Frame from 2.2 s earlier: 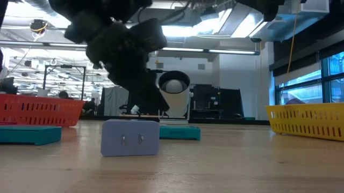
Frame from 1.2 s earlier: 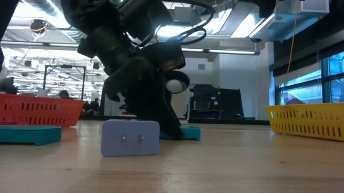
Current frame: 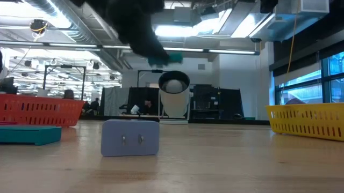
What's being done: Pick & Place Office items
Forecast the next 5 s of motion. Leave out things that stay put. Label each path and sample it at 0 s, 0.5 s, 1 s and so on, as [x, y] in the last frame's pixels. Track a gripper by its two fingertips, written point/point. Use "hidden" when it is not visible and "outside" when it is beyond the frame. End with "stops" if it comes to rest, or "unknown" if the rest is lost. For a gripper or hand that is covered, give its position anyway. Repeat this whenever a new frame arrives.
small teal box: [166, 59] [136, 34] [103, 49] [75, 68] [51, 83] hidden hidden hidden hidden hidden hidden
robot's left gripper: [168, 64]/[168, 61] [139, 30]/[140, 25] [108, 53]/[109, 49] [67, 77]/[68, 72] [45, 87]/[47, 83] [39, 101]/[41, 100] [38, 106]/[41, 107] [58, 89]/[60, 87] [94, 53]/[81, 44] [123, 86]/[102, 93] [150, 90]/[115, 99]

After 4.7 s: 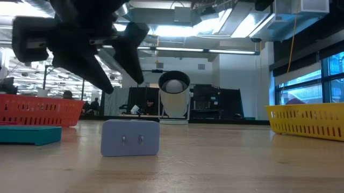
lavender power adapter: [130, 138] [130, 138] [130, 138] [132, 137] [138, 136] [144, 135] [151, 135] [158, 135] [164, 135] [186, 90] [218, 15]
robot's left gripper: [138, 82]/[112, 91] [141, 100]/[99, 108] [146, 112]/[109, 128] [145, 110]/[103, 127] [140, 114]/[92, 127] [165, 114]/[125, 127] [166, 115]/[125, 127] [180, 127]/[148, 139] [179, 128]/[150, 140] [187, 111]/[156, 121] [218, 31]/[201, 19]

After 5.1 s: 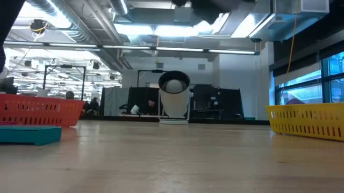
lavender power adapter: [224, 0] hidden [186, 8] [186, 4] [186, 1] [186, 1] [186, 1] [190, 0] hidden [265, 14] [274, 32]
robot's left gripper: [224, 9]/outside outside [196, 27]/[192, 20] [192, 7]/[188, 1] [192, 6]/outside [191, 7]/[186, 1] [191, 8]/[186, 2] [189, 12]/[184, 5] outside outside [124, 5]/outside
robot's right gripper: outside outside outside outside outside outside outside outside outside outside [260, 33]/[262, 41]

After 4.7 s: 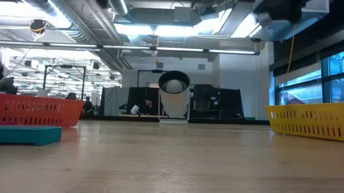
lavender power adapter: [265, 14] [280, 44] [305, 62] [322, 83] [325, 96] hidden hidden hidden hidden hidden hidden
robot's left gripper: outside [129, 18]/[128, 10] [133, 14]/[132, 7] [133, 15]/[131, 7] [132, 20]/[131, 12] [132, 20]/[130, 12] [128, 25]/[125, 15] [102, 28]/[92, 12] [59, 55]/[37, 44] [41, 78]/[6, 59] [49, 108]/[17, 102]
robot's right gripper: [253, 10]/[256, 18] [265, 42]/[267, 50] [298, 64]/[298, 75] [319, 89]/[317, 96] [316, 105]/[317, 108] [315, 96]/[315, 98] [264, 56]/[269, 59] [246, 20]/[252, 24] [239, 13]/[247, 18] [239, 9]/[246, 15] [240, 3]/[246, 10]

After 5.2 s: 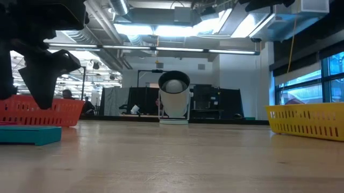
flat teal box: [28, 135] [29, 135] [33, 127] [65, 99] [107, 52] [102, 31] [79, 52] [56, 73] [42, 86] hidden hidden
robot's left gripper: [45, 106]/[10, 97] [38, 127]/outside [35, 140]/outside [57, 107]/[36, 104] [120, 50]/[117, 48] [101, 35]/[100, 29] [76, 69]/[76, 65] [49, 87]/[51, 82] [36, 94]/[39, 91] [28, 105]/[31, 105] [40, 94]/[44, 91]
robot's right gripper: [240, 3]/[246, 10] outside/[244, 6] outside/[242, 5] outside/[242, 5] outside/[241, 4] outside/[242, 2] outside/[243, 2] outside/[240, 4] outside outside outside

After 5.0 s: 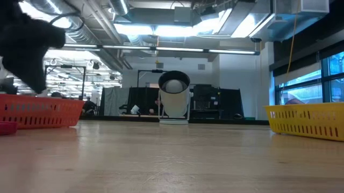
red rectangular case: [2, 128] [2, 128] [2, 128] [2, 127] [1, 125] [1, 123] [2, 121] [2, 121] [9, 116] [61, 87] [76, 52]
robot's left gripper: [40, 94]/[44, 91] [62, 72]/[67, 54] outside outside outside outside outside outside outside [59, 99]/[60, 99] [72, 78]/[73, 78]

